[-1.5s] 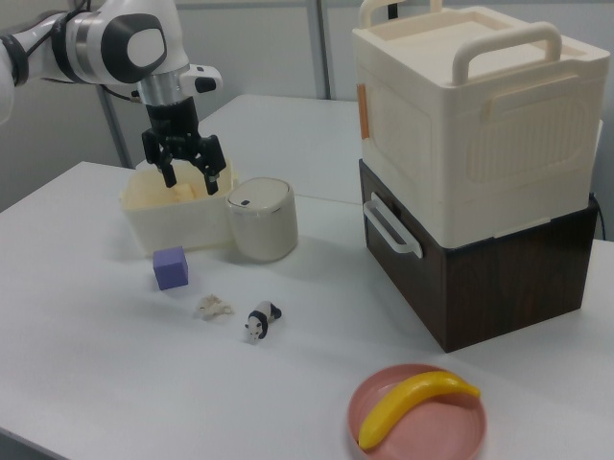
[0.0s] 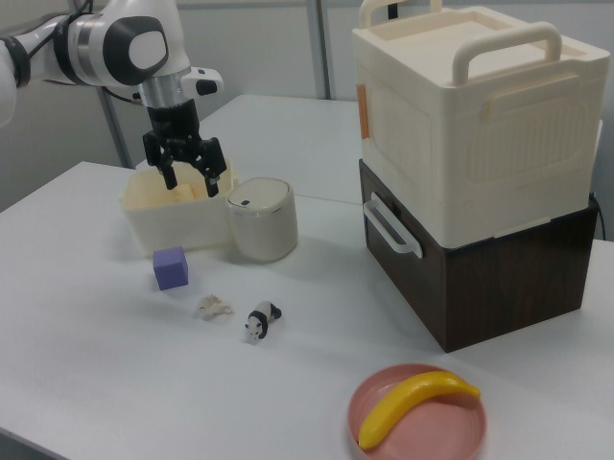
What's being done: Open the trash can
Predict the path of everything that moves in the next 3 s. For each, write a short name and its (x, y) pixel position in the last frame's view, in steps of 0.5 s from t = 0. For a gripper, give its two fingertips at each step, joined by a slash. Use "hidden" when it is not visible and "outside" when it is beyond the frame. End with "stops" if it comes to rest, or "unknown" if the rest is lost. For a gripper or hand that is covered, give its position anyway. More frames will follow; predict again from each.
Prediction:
gripper: (215, 195)/(177, 189) (214, 196)/(176, 190) (207, 200)/(187, 197) (211, 188)/(205, 187) (249, 197)/(243, 196) (256, 205)/(249, 204) (258, 191)/(244, 189)

